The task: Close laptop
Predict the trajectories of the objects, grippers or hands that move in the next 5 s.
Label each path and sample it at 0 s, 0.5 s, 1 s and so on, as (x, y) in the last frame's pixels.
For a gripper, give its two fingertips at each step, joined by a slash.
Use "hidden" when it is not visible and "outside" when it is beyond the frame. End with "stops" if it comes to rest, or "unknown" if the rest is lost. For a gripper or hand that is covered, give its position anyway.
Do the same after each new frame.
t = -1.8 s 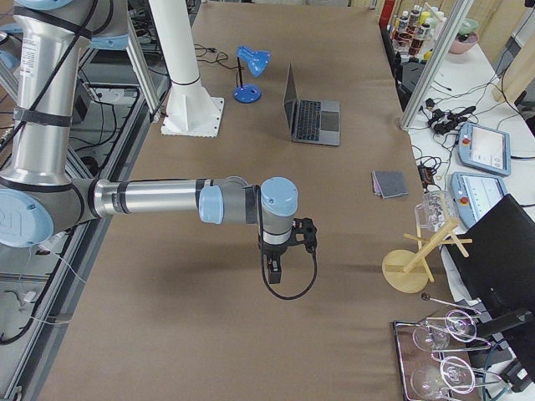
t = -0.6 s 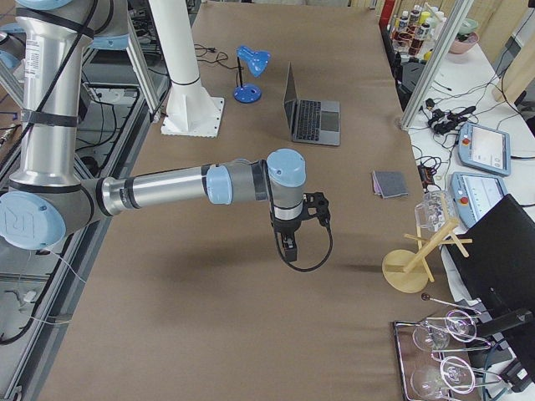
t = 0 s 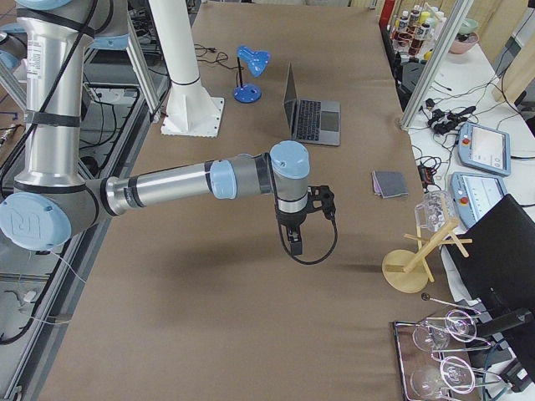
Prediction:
left gripper: (297, 255)/(296, 252) (301, 245)/(300, 243) (304, 235)/(303, 232) (293, 209)/(293, 207) (282, 184)/(283, 182) (272, 162)/(272, 160) (260, 150)/(261, 148) (249, 138)/(250, 136) (251, 122)/(251, 120) (257, 116)/(258, 115) (264, 112)/(265, 110)
right gripper: outside outside outside outside outside (303, 39)/(303, 38) (294, 50)/(294, 48) (285, 60)/(285, 58) (282, 66)/(282, 64) stops

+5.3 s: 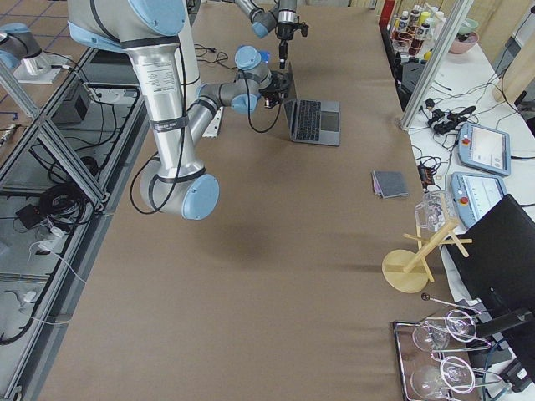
grey laptop: (310, 114) (311, 113) (312, 113) (313, 113) (314, 114) (315, 115) (316, 117) (317, 120) stops
left gripper: (268, 109)/(269, 107) (274, 110)/(275, 108) (280, 111)/(280, 109) (286, 112)/(287, 111) (295, 115)/(295, 113) (303, 119)/(303, 117) (309, 127)/(309, 125) (316, 135)/(316, 133) (321, 142)/(321, 140) (326, 149)/(326, 147) (331, 161)/(331, 160)
right gripper: (283, 69)/(283, 68) (289, 70)/(289, 68) (295, 70)/(295, 68) (301, 71)/(301, 70) (309, 74)/(309, 72) (317, 78)/(317, 76) (323, 85)/(323, 83) (329, 92)/(329, 90) (330, 86)/(330, 85) (328, 76)/(328, 75) (327, 62)/(327, 61)

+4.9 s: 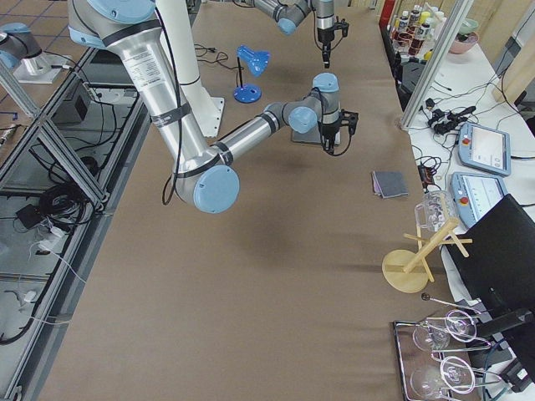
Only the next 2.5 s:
left gripper: (329, 155)/(329, 153) (335, 189)/(335, 186) (313, 223)/(313, 220) (287, 257)/(287, 254) (266, 281)/(266, 278) (254, 288)/(254, 286)
right gripper: (327, 68)/(327, 67) (328, 38)/(328, 36) outside outside outside outside

